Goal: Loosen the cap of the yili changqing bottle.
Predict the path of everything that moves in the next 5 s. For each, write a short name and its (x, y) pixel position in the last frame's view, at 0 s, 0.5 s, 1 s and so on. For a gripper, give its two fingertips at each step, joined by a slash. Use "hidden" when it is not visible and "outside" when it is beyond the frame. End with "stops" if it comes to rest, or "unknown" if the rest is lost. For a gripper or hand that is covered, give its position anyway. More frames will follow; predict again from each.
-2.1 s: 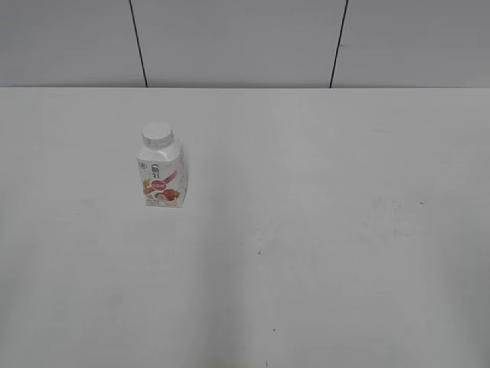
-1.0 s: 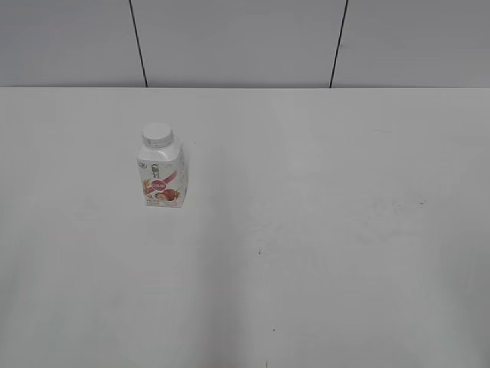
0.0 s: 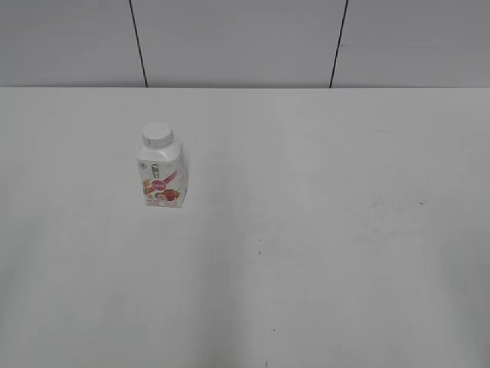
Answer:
white yogurt bottle: (162, 169) (162, 169) (162, 169) (162, 169) (162, 169) (162, 169) (162, 169) (162, 169) (162, 169) (162, 169) (193, 166)
white bottle cap: (157, 135) (157, 135) (157, 135) (157, 135) (157, 135) (157, 135) (157, 135) (157, 135) (157, 135) (157, 135) (190, 132)
robot's left gripper: outside outside outside outside/(34, 103) (51, 133)/(85, 145) (106, 165)/(120, 189) (129, 158)/(135, 181) (152, 166)/(154, 189) (178, 180)/(177, 203) stops

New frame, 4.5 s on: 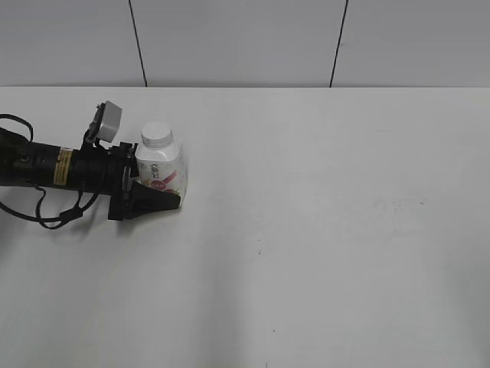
white yogurt bottle: (162, 169) (195, 166) (227, 164) (255, 164) (264, 176) (267, 179) stops
white bottle cap: (157, 135) (191, 131) (225, 128) (254, 128) (265, 142) (268, 147) stops
robot's left gripper: (179, 179)/(179, 202) (179, 182)/(179, 199) (210, 177)/(210, 195) (266, 174)/(273, 192) (273, 185)/(280, 204) (276, 188)/(282, 208) stops
robot's right gripper: outside outside outside outside outside outside outside outside outside outside (467, 113)/outside

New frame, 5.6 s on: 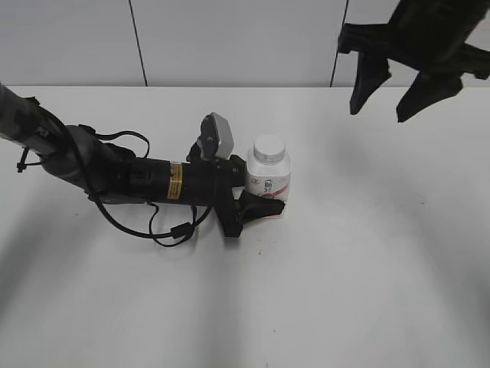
robot's right gripper: (352, 112)/(394, 118) (279, 110)/(316, 115) (259, 124)/(297, 130) (255, 142)/(291, 147) (251, 148)/(287, 153) (252, 151)/(286, 155) (253, 151)/(284, 156) (254, 152)/(283, 155) (257, 157)/(281, 150) (264, 162)/(274, 145) (270, 163)/(267, 143)

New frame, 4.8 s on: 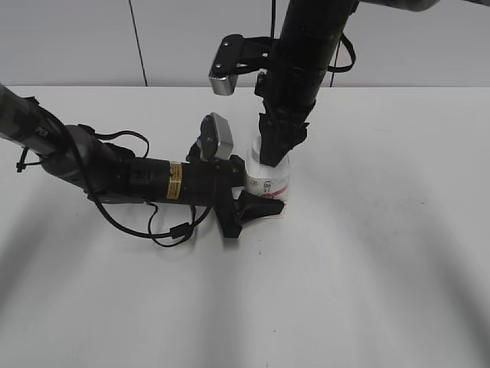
robot's right gripper: (268, 163)/(269, 143) (274, 164)/(265, 143) (273, 164)/(264, 144) (270, 168)/(259, 142) (267, 168)/(261, 139) (254, 147)/(273, 125) (254, 137)/(291, 131) (252, 147)/(291, 144) (253, 152)/(287, 150) (256, 153)/(283, 151) (262, 159)/(275, 143)

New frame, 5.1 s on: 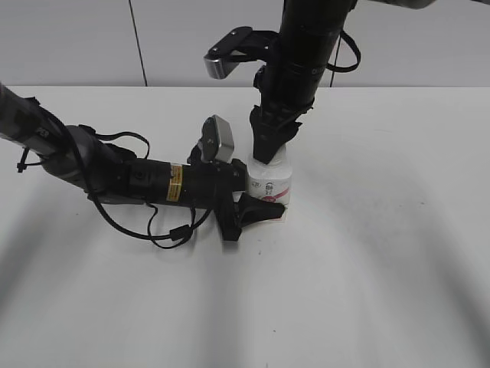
robot's right gripper: (264, 160)/(273, 142) (267, 161)/(269, 141) (266, 161)/(267, 141) (265, 164)/(267, 138) (257, 145)/(266, 118) (273, 132)/(297, 111) (255, 131)/(288, 119) (243, 130)/(279, 124) (256, 118)/(297, 115) (261, 127)/(304, 131) (255, 122)/(298, 127)

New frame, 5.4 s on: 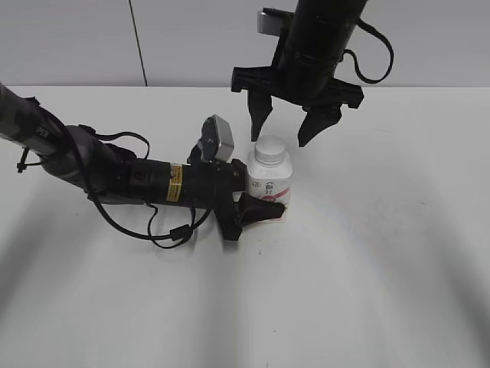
white bottle cap: (269, 149) (269, 149) (270, 149) (270, 149) (271, 149) (273, 149) (273, 149) (271, 149) (270, 142) (270, 133) (270, 123)
robot's right gripper: (255, 139)/(297, 143) (249, 133)/(290, 139) (247, 143)/(288, 149) (249, 153)/(289, 158) (250, 156)/(290, 160) (255, 157)/(285, 161) (255, 159)/(284, 158) (262, 165)/(277, 150) (269, 167)/(271, 147) (270, 164)/(271, 144) (269, 145)/(270, 124)

